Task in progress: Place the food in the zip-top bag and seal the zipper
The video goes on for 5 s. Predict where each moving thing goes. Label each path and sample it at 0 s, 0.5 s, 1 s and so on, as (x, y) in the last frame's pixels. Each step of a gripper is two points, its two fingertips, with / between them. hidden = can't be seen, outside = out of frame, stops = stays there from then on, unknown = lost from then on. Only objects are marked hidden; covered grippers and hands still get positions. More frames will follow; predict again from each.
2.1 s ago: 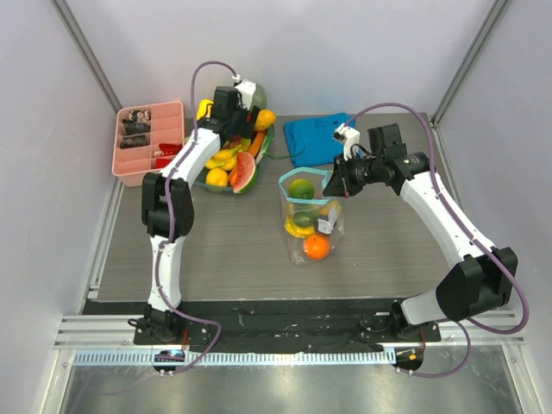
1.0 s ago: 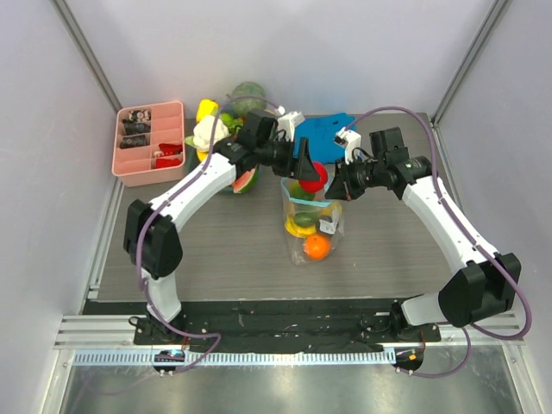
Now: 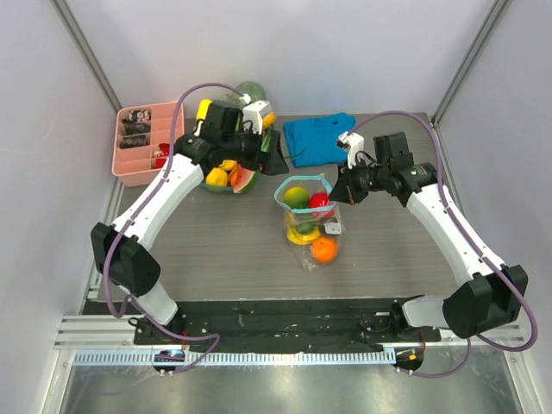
clear zip-top bag: (310, 221) (310, 221) (308, 213) (310, 217) (305, 202) (305, 223) (298, 228) (296, 229) (296, 232) (291, 236) (278, 243)
red apple: (321, 205) (321, 205) (332, 215) (331, 217) (320, 191) (318, 209) (314, 210) (310, 211) (309, 211) (306, 211) (303, 232)
yellow-green mango: (297, 198) (297, 198) (319, 192) (311, 202) (302, 187) (302, 206) (310, 213) (306, 216) (309, 218) (299, 218) (283, 235)
orange: (323, 249) (323, 249) (300, 235) (307, 246) (306, 226) (306, 254) (296, 250) (297, 251) (299, 252) (295, 254) (278, 269)
small yellow banana bunch: (303, 235) (303, 235) (291, 206) (291, 219) (286, 208) (288, 230) (282, 229) (279, 231) (279, 234) (275, 236) (262, 249)
green avocado: (306, 226) (306, 226) (307, 211) (306, 219) (300, 207) (303, 223) (301, 230) (298, 231) (301, 234) (292, 236) (277, 252)
dark purple fruit: (329, 225) (329, 225) (319, 229) (322, 233) (315, 212) (319, 234) hidden hidden hidden hidden (299, 256)
yellow-brown food piece: (329, 216) (329, 216) (292, 202) (294, 209) (286, 202) (289, 221) (287, 219) (286, 221) (284, 222) (274, 231) (260, 245)
robot's left gripper: (268, 164)/(289, 171) (280, 194)/(283, 196) (315, 190)/(315, 190) (298, 196)/(298, 196) (294, 181)/(294, 181) (301, 196)/(301, 196) (312, 214)/(314, 216) (309, 220)/(321, 227) (311, 220)/(316, 224) (292, 223)/(292, 223) (262, 234)/(262, 234)
robot's right gripper: (330, 197)/(330, 197) (330, 197)/(330, 197) (322, 206)/(322, 206) (323, 218)/(323, 218) (324, 204)/(324, 204) (320, 211)/(320, 211) (318, 213)/(318, 213) (318, 213)/(318, 213) (316, 210)/(316, 210) (321, 202)/(343, 196) (325, 237)/(341, 212)

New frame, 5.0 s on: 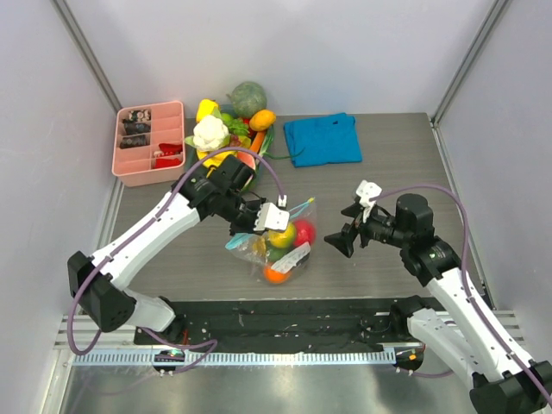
red apple: (303, 233) (304, 235) (304, 239) (304, 246) (304, 247) (305, 245) (305, 245) (305, 245) (306, 246) (308, 249) (313, 247)
small yellow banana bunch: (261, 249) (262, 251) (268, 250) (278, 250) (278, 250) (278, 248) (279, 249) (279, 249) (281, 250) (290, 255) (300, 256)
dark purple fruit: (299, 256) (299, 260) (298, 262) (294, 266) (292, 266) (293, 265) (294, 265) (294, 265) (294, 265) (295, 268) (301, 267)
yellow-brown food piece: (260, 246) (260, 248) (262, 246) (262, 243) (262, 243) (263, 241) (265, 241) (265, 241) (265, 241) (267, 241) (272, 241)
robot's left gripper: (262, 234)/(262, 234) (264, 239)/(264, 239) (265, 236)/(265, 236) (264, 228)/(264, 228) (264, 229)/(264, 229) (272, 213)/(266, 231) (310, 196)/(310, 216) (326, 211)/(325, 223) (323, 222)/(323, 225) (309, 229)/(309, 230) (269, 222)/(269, 223)
robot's right gripper: (325, 237)/(341, 212) (318, 236)/(326, 206) (312, 226)/(315, 208) (313, 234)/(315, 221) (314, 232)/(315, 225) (315, 227)/(315, 227) (315, 227)/(315, 227) (314, 227)/(314, 227) (314, 227)/(314, 227) (316, 231)/(316, 231) (320, 227)/(320, 227)

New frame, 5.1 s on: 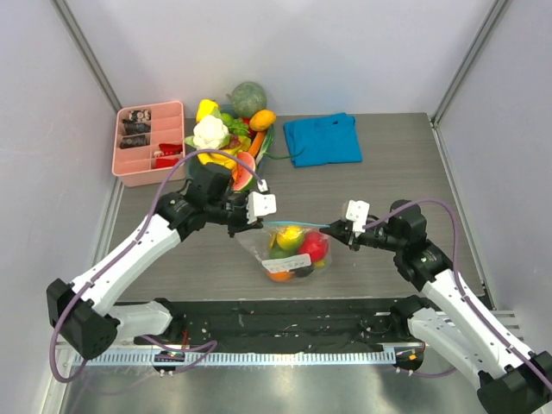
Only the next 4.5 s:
clear zip-top bag: (286, 249) (288, 249) (291, 248) (291, 249) (293, 248) (309, 238) (348, 227) (322, 238) (316, 238) (316, 238)
red apple: (314, 247) (316, 246) (318, 247) (322, 247) (323, 239) (324, 221) (359, 211) (321, 216) stops
yellow-green mango: (291, 238) (293, 237) (296, 235) (298, 238) (300, 239) (316, 227) (344, 218) (305, 231) stops
orange: (279, 268) (281, 268) (283, 267) (289, 269) (296, 269) (316, 268) (370, 254) (348, 235) (342, 238) (342, 238)
small yellow banana bunch: (302, 256) (304, 257) (306, 258) (311, 259) (314, 253) (299, 254) (348, 246) (342, 251) (336, 253) (336, 253)
green avocado: (281, 253) (284, 252) (286, 251) (290, 253) (294, 254) (317, 248) (353, 236) (326, 230) stops
dark purple fruit: (303, 267) (304, 267) (306, 267) (310, 267) (317, 262) (329, 247) (373, 228) (338, 216) stops
yellow-brown food piece: (273, 241) (276, 241) (279, 241) (282, 241) (281, 245) (293, 240) (342, 244) (324, 245) (317, 244) (317, 244)
robot's left gripper: (261, 224)/(261, 225) (234, 228)/(234, 229) (232, 207)/(239, 232) (276, 202)/(280, 228) (288, 232)/(288, 232) (310, 223)/(310, 223) (343, 205)/(343, 205) (289, 235)/(290, 235) (262, 214)/(288, 220) (189, 153)/(217, 151)
robot's right gripper: (321, 227)/(321, 227) (325, 226)/(325, 226) (325, 227)/(325, 227) (324, 227)/(324, 227) (325, 223)/(327, 218) (343, 189)/(373, 183) (378, 173)/(410, 182) (357, 193)/(388, 193) (351, 202)/(380, 198) (361, 171)/(390, 169)

